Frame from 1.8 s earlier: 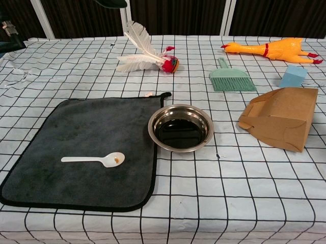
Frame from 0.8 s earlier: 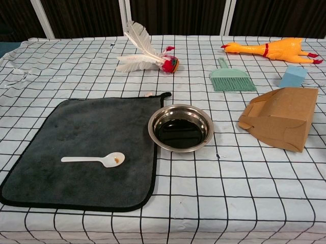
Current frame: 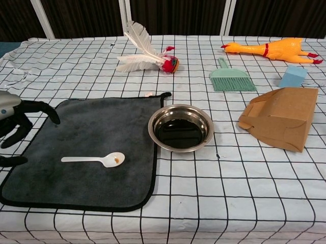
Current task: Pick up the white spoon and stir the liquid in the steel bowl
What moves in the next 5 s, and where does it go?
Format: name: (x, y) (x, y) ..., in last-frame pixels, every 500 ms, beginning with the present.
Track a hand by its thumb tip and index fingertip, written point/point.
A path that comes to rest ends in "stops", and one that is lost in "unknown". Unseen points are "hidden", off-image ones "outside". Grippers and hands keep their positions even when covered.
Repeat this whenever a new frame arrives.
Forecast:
white plastic spoon: (96, 160) (96, 160) (96, 160) (96, 160) (96, 160) (96, 160) (96, 160) (95, 161) (93, 164) (93, 164) (93, 151)
five-fingered robot hand: (27, 160)/(58, 123) (51, 158)/(67, 138) (62, 162)/(71, 148) (68, 163)/(76, 151) (72, 162)/(79, 153) (73, 164)/(80, 155) (72, 164)/(79, 156) (72, 162)/(78, 156) (73, 161)/(77, 156) (73, 159)/(77, 154) (72, 148)/(77, 143)

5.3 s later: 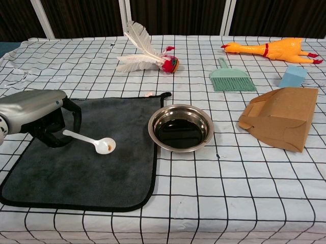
white plastic spoon: (92, 141) (118, 78) (177, 60) (185, 83) (186, 98) (185, 109) (189, 113) (198, 118) (193, 126) (177, 122) (169, 117)
five-fingered robot hand: (71, 139)/(76, 133) (98, 66)/(104, 61) (169, 35)/(177, 36) (181, 60)/(189, 59) (184, 77)/(192, 77) (185, 90)/(192, 89) (188, 95)/(196, 94) (198, 98)/(205, 97) (193, 105)/(201, 104) (177, 102)/(185, 101) (169, 97)/(176, 96)

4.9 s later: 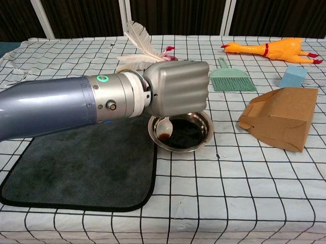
white plastic spoon: (167, 117) (179, 114) (194, 120) (194, 124) (186, 121) (178, 117) (181, 116) (195, 117) (199, 123) (184, 124) (175, 120)
five-fingered robot hand: (167, 98)/(175, 97) (179, 96)/(187, 95) (194, 102)/(202, 101) (196, 105)/(203, 104) (188, 101)/(196, 100) (179, 98)/(187, 97) (183, 96)/(190, 96) (198, 99)/(206, 98) (202, 104)/(210, 104) (187, 102)/(195, 102) (178, 99)/(186, 99)

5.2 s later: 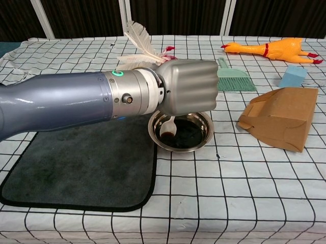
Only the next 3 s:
white plastic spoon: (172, 118) (177, 116) (192, 119) (191, 121) (186, 124) (182, 125) (182, 124)
five-fingered robot hand: (175, 98)/(183, 98) (180, 98)/(188, 98) (195, 100)/(203, 100) (191, 102)/(198, 101) (182, 100)/(196, 97) (147, 72)/(168, 60) (103, 35)/(120, 10)

